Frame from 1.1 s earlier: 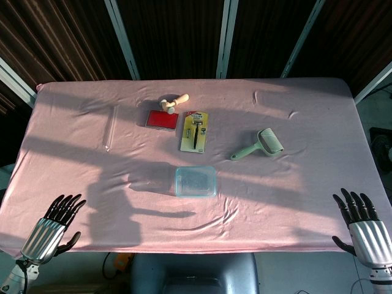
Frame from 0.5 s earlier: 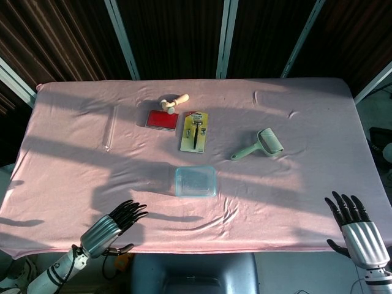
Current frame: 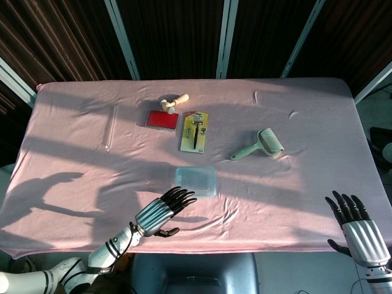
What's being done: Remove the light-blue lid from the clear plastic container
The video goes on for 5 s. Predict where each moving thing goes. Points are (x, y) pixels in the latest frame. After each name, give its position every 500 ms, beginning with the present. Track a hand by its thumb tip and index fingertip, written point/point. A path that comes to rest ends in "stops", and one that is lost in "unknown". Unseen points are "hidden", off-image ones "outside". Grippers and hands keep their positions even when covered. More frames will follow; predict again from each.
light-blue lid: (195, 181) (195, 181) (195, 181) (195, 181) (197, 182) (200, 184) (202, 189) stops
clear plastic container: (195, 183) (195, 183) (195, 183) (195, 182) (197, 183) (200, 186) (202, 189) stops
left robot hand: (179, 229)/(197, 199) (189, 212)/(205, 182) (191, 202)/(204, 171) (189, 197)/(200, 166) (190, 197)/(200, 167) (192, 200)/(203, 169) (194, 205)/(205, 173) stops
right robot hand: (328, 240)/(325, 197) (330, 239)/(328, 197) (331, 239)/(330, 196) (332, 239)/(330, 196) (315, 236)/(307, 196) (287, 231)/(270, 195) (247, 216)/(236, 197) (224, 209)/(217, 196) (216, 209)/(210, 198) (215, 208)/(209, 197) (215, 205)/(211, 193)

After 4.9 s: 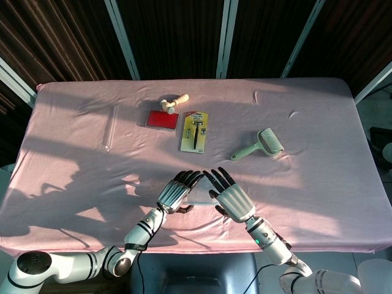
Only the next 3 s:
light-blue lid: (202, 189) (201, 186) (200, 187) (202, 187) (214, 183) (244, 175) (256, 178)
left robot hand: (194, 205)/(205, 175) (192, 206)/(203, 175) (192, 207)/(203, 176) (194, 207)/(204, 174) (184, 197)/(194, 168) (168, 197)/(179, 167) (159, 205)/(171, 176)
right robot hand: (216, 206)/(211, 194) (214, 197)/(210, 186) (211, 199)/(206, 190) (212, 199)/(209, 191) (225, 197)/(222, 189) (250, 191)/(246, 183) (262, 196)/(251, 178)

